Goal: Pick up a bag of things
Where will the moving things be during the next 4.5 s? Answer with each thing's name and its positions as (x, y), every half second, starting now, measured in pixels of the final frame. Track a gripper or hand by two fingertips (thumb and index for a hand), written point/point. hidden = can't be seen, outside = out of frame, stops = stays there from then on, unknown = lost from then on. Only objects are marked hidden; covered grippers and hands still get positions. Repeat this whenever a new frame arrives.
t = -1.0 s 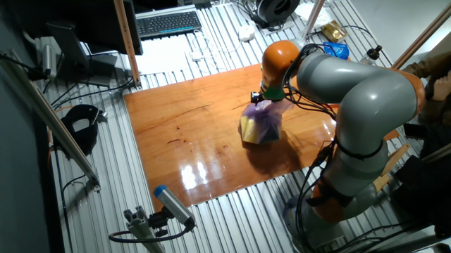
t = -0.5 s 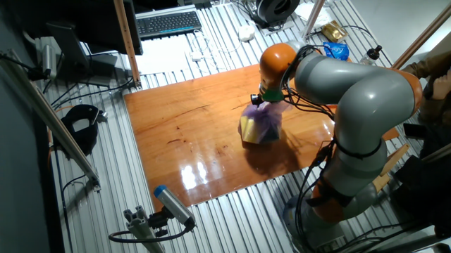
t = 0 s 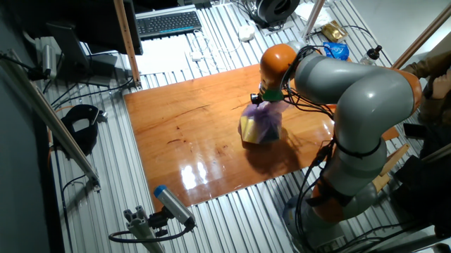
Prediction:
purple plastic bag of items: (261, 123) (261, 122) (261, 122) (261, 122) (261, 124) (262, 124) (262, 119) (266, 112) (271, 104) (275, 98)
human hand on the right: (444, 77)/(450, 71) (444, 77)/(450, 72) (444, 77)/(450, 72) (444, 77)/(450, 72) (444, 77)/(450, 72) (443, 71)/(448, 65) (425, 100)/(425, 103) (416, 116)/(412, 123) (419, 109)/(415, 114) outside
gripper: (257, 104)/(267, 104) (255, 103)/(269, 103) (255, 103)/(269, 103) (255, 105)/(270, 104) (255, 110)/(269, 110) (256, 112)/(265, 111) (260, 107)/(262, 107) (267, 98)/(267, 98) (271, 89)/(271, 89) (278, 83)/(278, 83)

